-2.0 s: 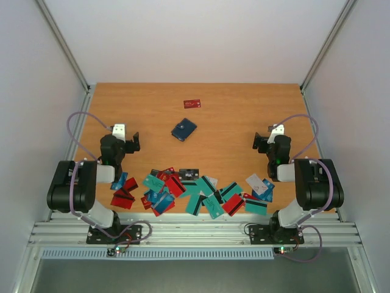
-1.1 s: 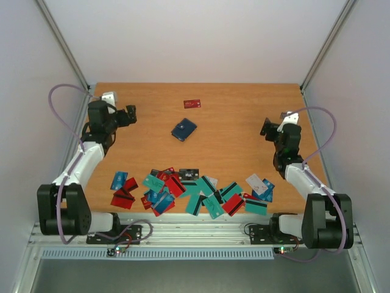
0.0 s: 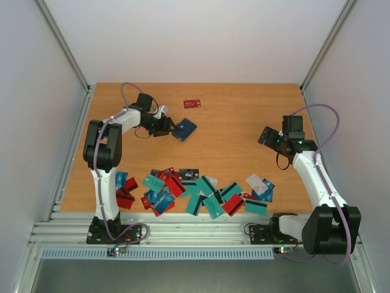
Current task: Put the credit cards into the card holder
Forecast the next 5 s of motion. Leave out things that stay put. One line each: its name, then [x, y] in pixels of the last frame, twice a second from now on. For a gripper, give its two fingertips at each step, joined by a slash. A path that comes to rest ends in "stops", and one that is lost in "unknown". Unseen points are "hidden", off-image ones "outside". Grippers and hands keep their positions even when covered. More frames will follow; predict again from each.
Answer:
dark blue card holder: [184, 129] [186, 129] [188, 128] [189, 132] [191, 142] [196, 152] [196, 153] [198, 153] [202, 145] [209, 131] [212, 122]
robot's left gripper: [169, 133]/[178, 130] [172, 134]/[179, 131] [175, 132]/[178, 131] [177, 131]/[177, 131] [178, 143]/[178, 143] [180, 151]/[186, 149] [183, 143]/[191, 143] [190, 149]/[193, 149] [193, 148]/[194, 148] [200, 128]/[201, 127] [201, 117]/[201, 117]
robot's right gripper: [261, 136]/[282, 146] [261, 138]/[281, 147] [260, 138]/[280, 147] [258, 138]/[277, 148] [232, 146]/[250, 155] [218, 153]/[234, 163] [214, 151]/[229, 161] [214, 154]/[229, 164] [214, 150]/[229, 159] [222, 128]/[236, 138] [223, 114]/[230, 125]

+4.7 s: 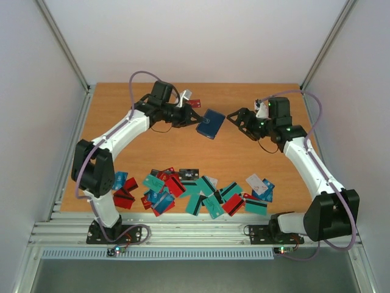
dark blue card holder: [211, 124] [212, 119] [217, 121] [219, 124] [218, 126] [213, 128] [212, 125] [212, 124] [211, 123] [208, 122] [202, 119]
robot's left gripper: [201, 120]/[202, 120] [201, 116]/[202, 116] [207, 120]/[208, 120] [206, 121]/[208, 119] [200, 124]/[207, 123] [202, 125]/[208, 123] [205, 125]/[212, 123] [207, 122]/[208, 122] [206, 122]/[206, 122] [187, 122]/[189, 122] [181, 121]/[195, 121]
robot's right gripper: [227, 117]/[239, 127] [219, 114]/[223, 123] [216, 122]/[218, 125] [218, 124]/[218, 126] [214, 132]/[215, 133] [212, 129]/[213, 130] [211, 128]/[213, 128] [210, 125]/[212, 125] [210, 125]/[212, 126] [208, 124]/[210, 124] [203, 118]/[204, 118]

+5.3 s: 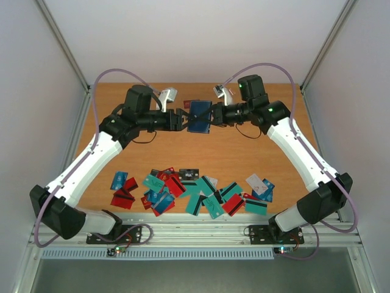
dark blue card holder: [199, 117] [194, 113] [190, 108] [188, 104] [190, 103] [193, 102] [194, 108] [198, 119] [210, 132] [211, 140] [211, 149]
robot's left gripper: [183, 119]/[194, 119] [172, 112]/[180, 113] [170, 109]/[177, 108] [170, 107]/[176, 105] [177, 106]/[181, 103] [185, 104]/[186, 103] [188, 108]/[188, 108] [190, 118]/[190, 118] [202, 130]/[203, 130] [206, 137]/[206, 137] [208, 143]/[208, 143]
robot's right gripper: [199, 118]/[200, 119] [194, 115]/[195, 115] [190, 111]/[191, 111] [188, 106]/[188, 107] [190, 104]/[190, 105] [192, 104]/[191, 105] [194, 107]/[194, 110] [198, 119]/[206, 129] [204, 130]/[215, 140] [214, 139]/[224, 148] [217, 150]/[228, 158]

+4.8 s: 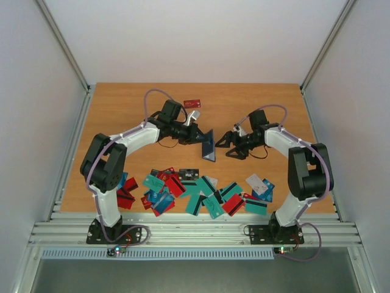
dark blue card holder: [208, 146] [214, 153] stops
robot's left gripper: [207, 140]/[207, 140] [209, 146]/[209, 146] [205, 148]/[206, 148] [187, 152]/[190, 151] [205, 141]/[211, 143] [210, 156]/[214, 157] [200, 156]/[205, 157] [200, 160]/[205, 161] [203, 158]/[209, 157] [199, 139]/[207, 142] [198, 151]/[199, 152]
robot's right gripper: [216, 146]/[226, 154] [218, 149]/[227, 156] [217, 152]/[222, 157] [217, 152]/[221, 157] [218, 153]/[222, 157] [219, 155]/[223, 159] [220, 154]/[225, 158] [216, 146]/[221, 151] stops

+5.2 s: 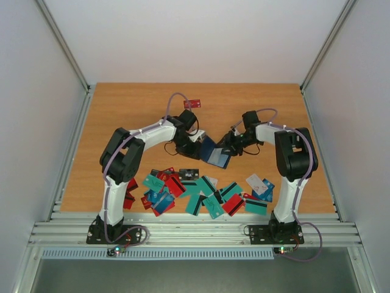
robot's left gripper: [199, 159]/[199, 159] [202, 164]/[203, 164] [196, 163]/[202, 163] [195, 149]/[202, 150] [182, 148]/[191, 150] [165, 159]/[176, 161] [149, 170]/[167, 170] [134, 190]/[151, 182] [139, 190]/[151, 179] [143, 183]/[154, 173] [143, 183]/[154, 173]
robot's right gripper: [215, 147]/[219, 152] [205, 144]/[210, 149] [203, 145]/[208, 150] [204, 142]/[208, 147] [204, 141]/[209, 145] [204, 137]/[210, 143] [207, 133]/[216, 140] [184, 155]/[191, 155] [165, 173]/[167, 173] [164, 180]/[166, 180] [165, 183]/[166, 183]

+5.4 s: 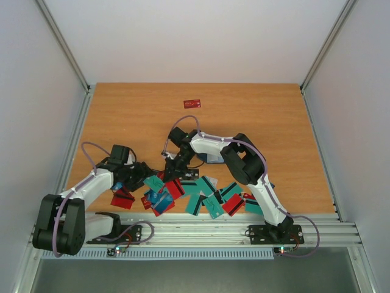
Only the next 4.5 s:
robot's left gripper: [143, 183]/[154, 173] [144, 184]/[154, 173] [146, 181]/[156, 171] [149, 178]/[157, 169] [153, 174]/[160, 166] [145, 170]/[155, 163] [148, 167]/[157, 162] [149, 171]/[158, 166] [143, 174]/[154, 169] [153, 176]/[164, 174]
robot's right gripper: [163, 182]/[165, 182] [163, 183]/[164, 184] [163, 184]/[164, 184] [164, 184]/[165, 184] [162, 183]/[163, 183] [162, 183]/[163, 183] [161, 183]/[162, 183] [161, 183]/[162, 183] [161, 182]/[163, 182] [180, 182]/[190, 182]

